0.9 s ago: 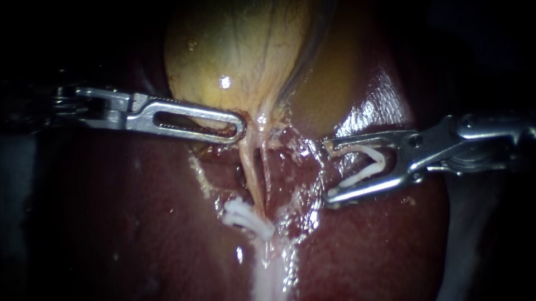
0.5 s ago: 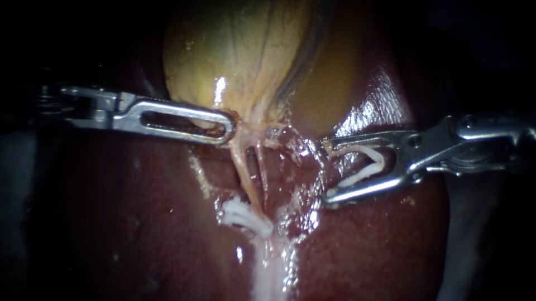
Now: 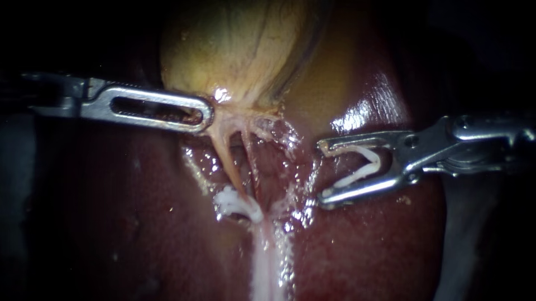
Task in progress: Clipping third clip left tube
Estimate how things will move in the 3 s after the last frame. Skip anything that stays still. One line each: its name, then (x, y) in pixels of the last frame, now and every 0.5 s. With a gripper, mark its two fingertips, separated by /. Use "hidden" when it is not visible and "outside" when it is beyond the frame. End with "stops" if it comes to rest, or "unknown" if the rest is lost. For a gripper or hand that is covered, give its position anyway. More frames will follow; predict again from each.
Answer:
white surgical clip: (353, 166) (312, 163) (273, 162) (240, 167) (222, 169) (213, 163) (206, 156)
right gripper: (317, 145)/(319, 201) (279, 140)/(277, 196) (246, 140)/(237, 193) (222, 144)/(205, 194) (195, 152)/(186, 193) (186, 152)/(179, 178) (181, 150)/(175, 160)

